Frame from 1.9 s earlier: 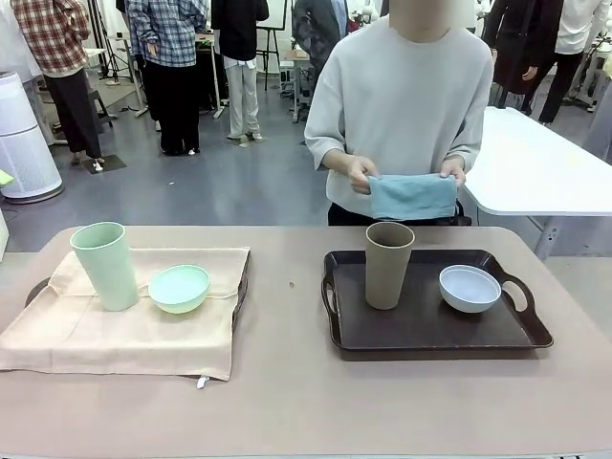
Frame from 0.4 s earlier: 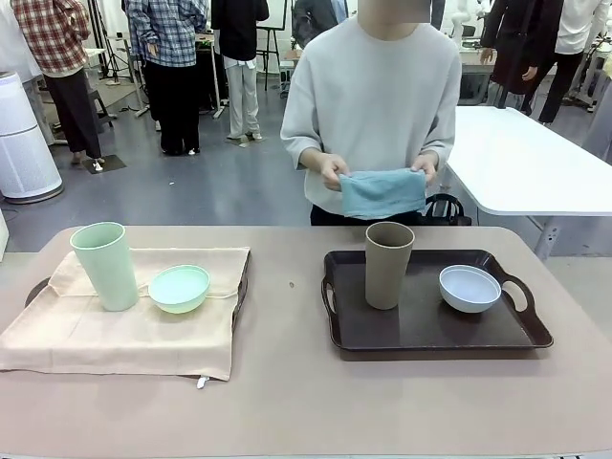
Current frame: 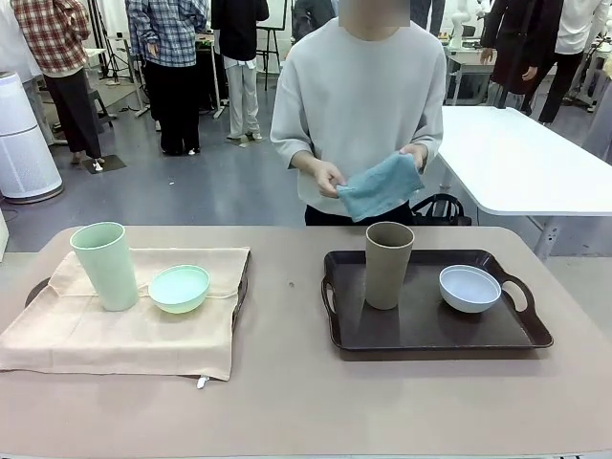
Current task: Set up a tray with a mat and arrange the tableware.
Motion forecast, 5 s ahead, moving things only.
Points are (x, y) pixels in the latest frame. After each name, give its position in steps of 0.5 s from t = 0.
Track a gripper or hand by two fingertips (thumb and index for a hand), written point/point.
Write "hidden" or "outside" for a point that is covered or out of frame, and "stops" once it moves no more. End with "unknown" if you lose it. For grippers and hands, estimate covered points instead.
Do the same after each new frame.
blue cloth mat: (381, 187) (410, 186) (392, 185) (393, 188) (394, 192) (393, 191) (385, 191) (381, 187) (381, 178) (386, 175) (393, 168)
hand on the left: (344, 183)/(338, 192) (366, 173)/(370, 188) (381, 144)/(384, 164) (378, 150)/(383, 169) (376, 156)/(381, 174) (372, 158)/(378, 171) (366, 153)/(369, 158) (372, 131)/(375, 133) (383, 111)/(388, 108) (382, 114)/(388, 111) (378, 124)/(383, 125)
hand on the right: (401, 152)/(412, 160) (406, 141)/(420, 148) (393, 146)/(395, 157) (388, 150)/(391, 158) (383, 153)/(387, 160) (396, 155)/(397, 161) (420, 164)/(417, 171) (420, 168)/(417, 180) (414, 162)/(411, 178) (412, 136)/(408, 143) (415, 111)/(411, 113)
robot's left gripper: outside outside outside (132, 154)/(114, 164) (209, 201)/(199, 191) (266, 246)/(261, 225) (281, 257)/(274, 235) (281, 253)/(275, 231) (304, 259)/(314, 232) (330, 275)/(341, 247) (348, 273)/(352, 247)
robot's right gripper: outside outside outside outside/(601, 188) (555, 256)/(507, 224) (511, 276)/(467, 250) (524, 274)/(479, 252) (521, 272)/(476, 252) (532, 276)/(482, 265) (538, 281)/(488, 276) (533, 283)/(484, 278)

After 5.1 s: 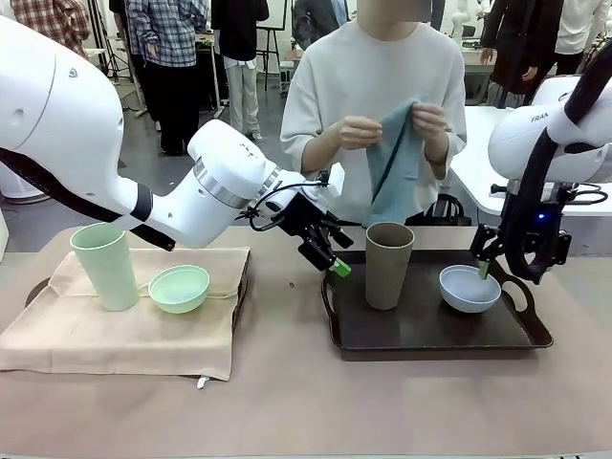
blue cloth mat: (395, 166) (398, 166) (400, 177) (392, 184) (389, 188) (388, 189) (387, 192) (391, 194) (390, 188) (386, 174) (398, 167)
tall brown cup: (387, 265) (387, 265) (387, 265) (389, 265) (392, 266) (398, 267) (398, 265) (397, 263) (396, 251) (395, 222) (390, 184)
pale blue bowl: (470, 288) (470, 288) (470, 288) (470, 288) (470, 288) (470, 288) (467, 288) (461, 286) (463, 276) (474, 253) (497, 222)
hand on the left: (377, 126)/(382, 127) (380, 116)/(387, 116) (390, 128)/(399, 129) (393, 133)/(399, 133) (391, 132)/(394, 134) (391, 133)/(395, 135) (388, 137)/(389, 142) (371, 141)/(370, 149) (336, 136)/(339, 148) (304, 118)/(314, 131) (318, 108)/(325, 115)
hand on the right: (416, 106)/(412, 107) (419, 104)/(416, 105) (422, 123)/(418, 129) (408, 127)/(405, 135) (399, 132)/(397, 138) (401, 134)/(398, 145) (404, 139)/(399, 149) (417, 142)/(413, 150) (438, 136)/(439, 145) (467, 119)/(467, 130) (507, 111)/(490, 122)
robot's left gripper: (348, 273)/(351, 247) (347, 289)/(351, 264) (358, 303)/(360, 278) (372, 304)/(373, 279) (384, 307)/(385, 281) (399, 303)/(399, 281) (402, 295)/(402, 288) (402, 292)/(401, 290) (399, 297)/(398, 277) (395, 261)/(394, 239) (390, 224)/(389, 196)
robot's right gripper: (533, 283)/(484, 278) (531, 285)/(482, 280) (516, 288)/(471, 283) (506, 293)/(462, 286) (503, 293)/(460, 286) (496, 294)/(461, 288) (482, 296)/(474, 295) (483, 294)/(479, 294) (484, 294)/(482, 294) (500, 257)/(497, 256) (529, 228)/(526, 227)

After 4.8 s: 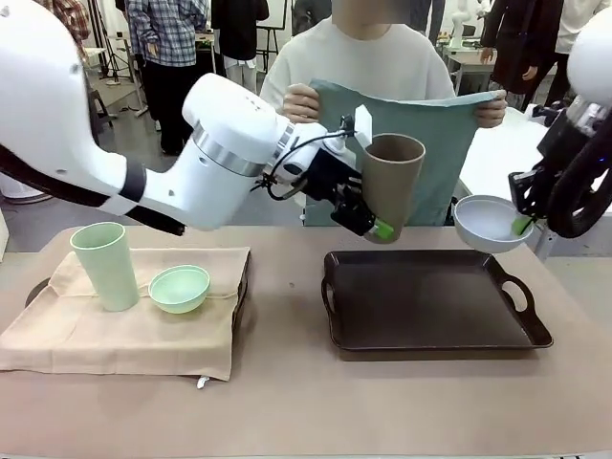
blue cloth mat: (390, 158) (409, 182) (431, 232) (440, 279) (442, 300) (443, 316) stops
tall brown cup: (391, 186) (389, 180) (390, 178) (390, 178) (390, 178) (390, 178) (390, 178) (390, 178) (388, 181) (382, 210) (381, 233)
pale blue bowl: (493, 223) (501, 220) (503, 220) (503, 220) (503, 220) (503, 220) (503, 220) (503, 220) (502, 222) (489, 250) (472, 269)
hand on the left: (311, 88)/(318, 95) (330, 138)/(334, 146) (332, 220)/(335, 230) (340, 288)/(345, 302) (338, 278)/(338, 293) (332, 251)/(325, 265) (330, 222)/(328, 235) (313, 218)/(311, 228) (315, 224)/(311, 233) (322, 222)/(318, 232) outside
hand on the right: (498, 94)/(480, 105) (520, 137)/(505, 148) (539, 219)/(541, 228) (564, 285)/(579, 292) (541, 278)/(552, 285) (505, 254)/(509, 262) (468, 224)/(472, 236) (433, 218)/(438, 228) (431, 222)/(435, 230) (441, 222)/(445, 230) (425, 223)/(428, 232)
robot's left gripper: (391, 233)/(389, 207) (389, 226)/(387, 197) (389, 226)/(387, 199) (389, 226)/(387, 198) (389, 226)/(388, 198) (389, 226)/(388, 198) (389, 226)/(388, 198) (389, 226)/(388, 198) (389, 226)/(387, 198) (385, 255)/(383, 229) (386, 274)/(384, 249)
robot's right gripper: (520, 232)/(518, 231) (530, 230)/(528, 229) (530, 229)/(528, 229) (530, 229)/(528, 229) (530, 229)/(528, 229) (530, 229)/(528, 229) (530, 229)/(528, 229) (530, 229)/(528, 229) (530, 229)/(528, 229) (512, 262)/(510, 262) (489, 285)/(487, 284)

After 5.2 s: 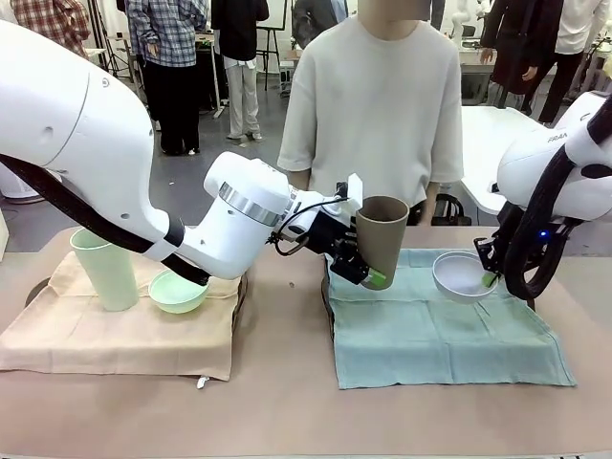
tall brown cup: (381, 242) (380, 246) (386, 256) (390, 263) (390, 266) (390, 266) (386, 264) stops
pale blue bowl: (466, 276) (466, 280) (461, 286) (458, 290) stops
hand on the right: (419, 224)/(421, 232) (406, 222)/(408, 231) stops
robot's left gripper: (384, 281)/(383, 257) (383, 285)/(382, 262) (390, 294)/(389, 270) (394, 303)/(393, 279) (392, 303)/(391, 277) (387, 303)/(385, 273) (364, 296)/(361, 269) (309, 283)/(306, 259) (228, 223)/(206, 199) (164, 225)/(133, 206) (169, 226)/(138, 206)
robot's right gripper: (489, 285)/(487, 285) (489, 289)/(487, 289) (485, 299)/(483, 299) (481, 298)/(479, 298) (481, 303)/(479, 302) (493, 299)/(470, 294) (520, 281)/(477, 273) (551, 266)/(503, 260) (587, 238)/(533, 233) (603, 239)/(546, 233) (604, 236)/(547, 230)

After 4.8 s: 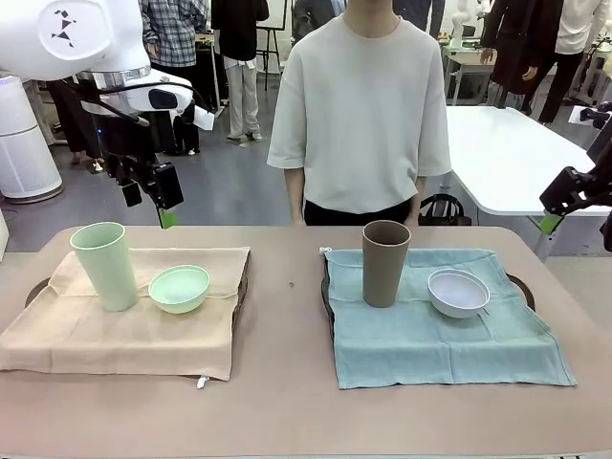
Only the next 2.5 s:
robot's left gripper: (168, 226)/(137, 206) (169, 226)/(138, 206) (153, 225)/(121, 214) (34, 194)/(6, 209) outside outside
robot's right gripper: (603, 236)/(546, 231) (604, 236)/(547, 230) outside/(570, 223) outside outside outside

